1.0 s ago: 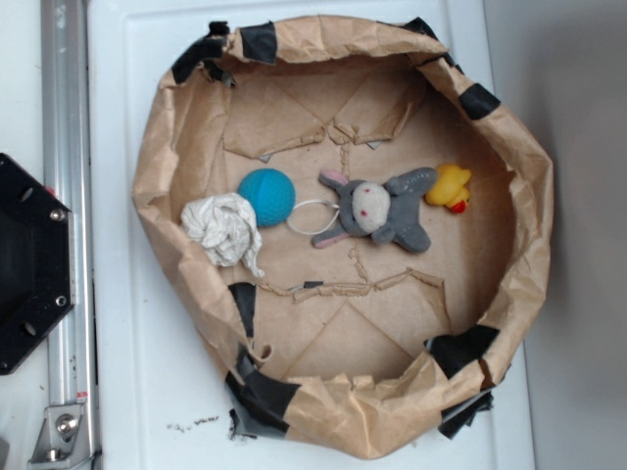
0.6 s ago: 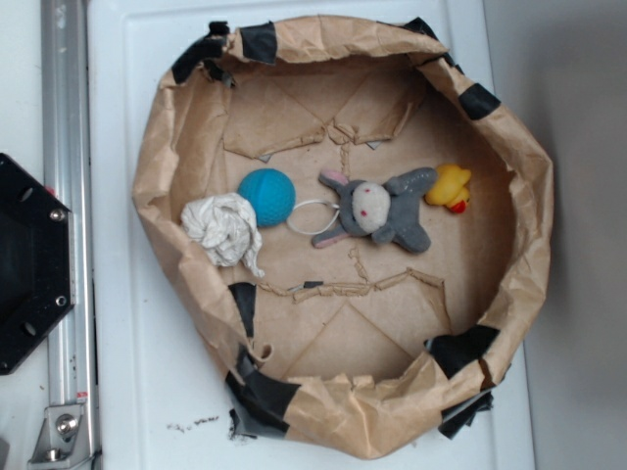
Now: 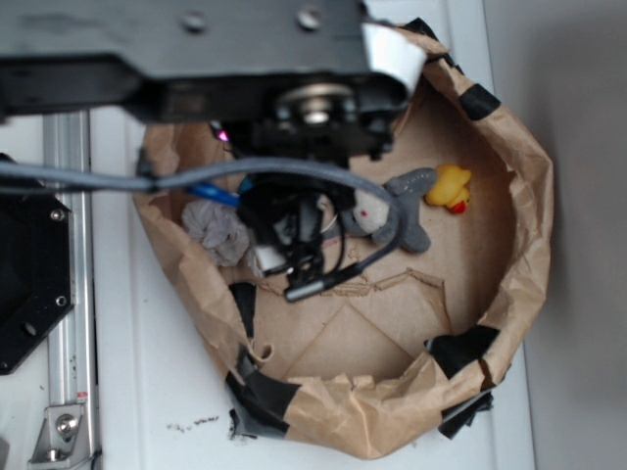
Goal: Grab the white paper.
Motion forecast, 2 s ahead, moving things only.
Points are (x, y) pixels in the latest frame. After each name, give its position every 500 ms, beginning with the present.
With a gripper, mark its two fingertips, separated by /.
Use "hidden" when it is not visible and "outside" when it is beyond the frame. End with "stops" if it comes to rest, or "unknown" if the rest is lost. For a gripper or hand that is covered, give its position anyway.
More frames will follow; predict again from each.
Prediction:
black robot gripper: (272, 258)/(280, 168) (225, 263)/(233, 196) (263, 264)/(269, 206) (300, 265)/(305, 217) (338, 266)/(341, 227)

